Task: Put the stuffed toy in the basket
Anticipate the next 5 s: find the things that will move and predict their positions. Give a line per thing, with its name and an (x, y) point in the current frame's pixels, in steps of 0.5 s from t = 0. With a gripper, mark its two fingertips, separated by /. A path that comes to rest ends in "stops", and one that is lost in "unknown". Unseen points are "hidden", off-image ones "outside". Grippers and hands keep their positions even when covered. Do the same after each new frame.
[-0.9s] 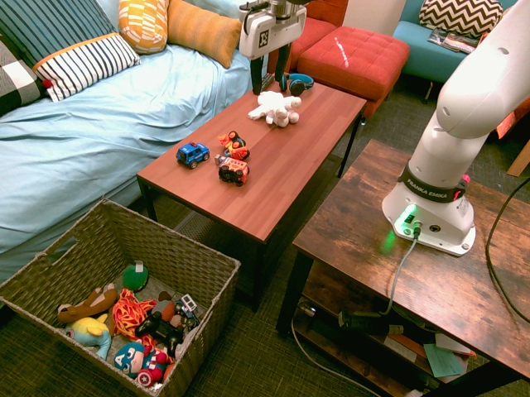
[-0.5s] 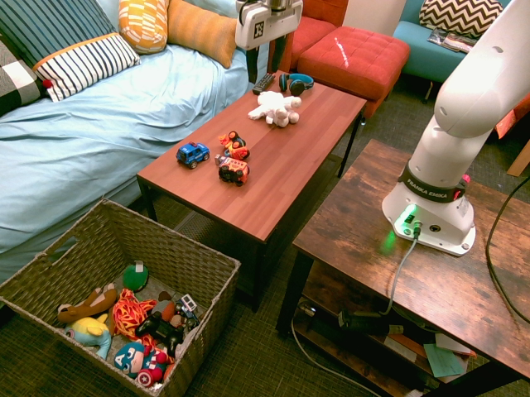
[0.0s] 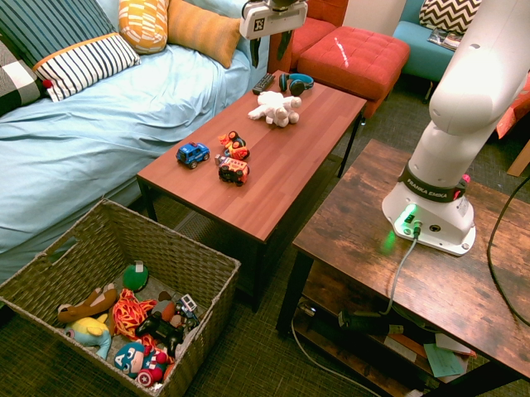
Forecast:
white stuffed animal: (276, 108) (276, 108) (276, 108) (276, 108) (275, 107) (269, 98) (249, 77) (212, 71) (168, 97) (130, 170) (124, 208)
gripper: (276, 59)/(255, 66) (282, 74)/(261, 78) (282, 91)/(263, 95) (283, 105)/(264, 109) (282, 107)/(266, 110) (273, 102)/(266, 104) (245, 67)/(242, 67) (219, 62)/(216, 63) (163, 91)/(159, 92) (121, 168)/(118, 171) (118, 208)/(114, 211)

